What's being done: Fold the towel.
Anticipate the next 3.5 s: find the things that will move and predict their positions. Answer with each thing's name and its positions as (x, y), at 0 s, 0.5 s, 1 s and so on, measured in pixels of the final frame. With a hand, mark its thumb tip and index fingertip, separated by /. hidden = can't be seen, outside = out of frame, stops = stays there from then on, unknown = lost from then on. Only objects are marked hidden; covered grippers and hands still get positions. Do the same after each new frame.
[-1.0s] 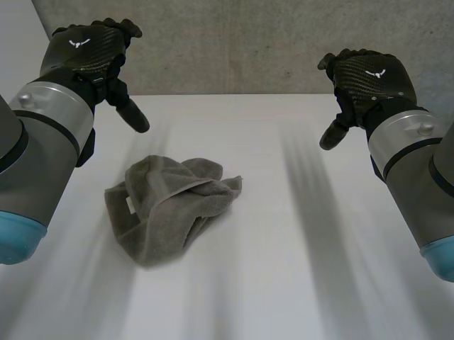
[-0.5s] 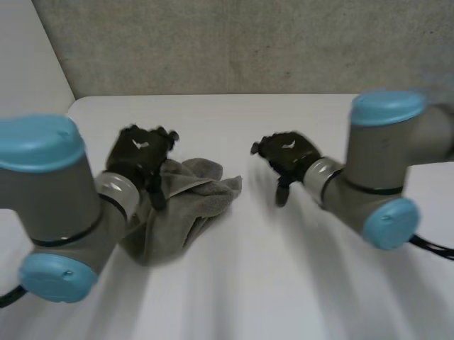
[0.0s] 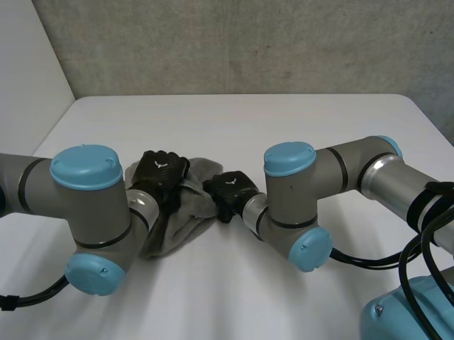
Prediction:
gray towel: (168, 203) (162, 177) (176, 184) (189, 191) (208, 199) (241, 208) (250, 196) (257, 152)
left robot hand: (172, 207)/(187, 169) (137, 152)/(144, 124) (137, 178)/(145, 143) (137, 204)/(145, 162) (145, 227)/(153, 181) (176, 236)/(185, 200) (162, 209)/(171, 179) (99, 113)/(104, 74)
right robot hand: (223, 219)/(209, 193) (288, 127)/(277, 117) (283, 144)/(272, 132) (277, 160)/(266, 147) (283, 180)/(272, 165) (326, 203)/(311, 185) (340, 166)/(324, 146) (383, 78)/(362, 50)

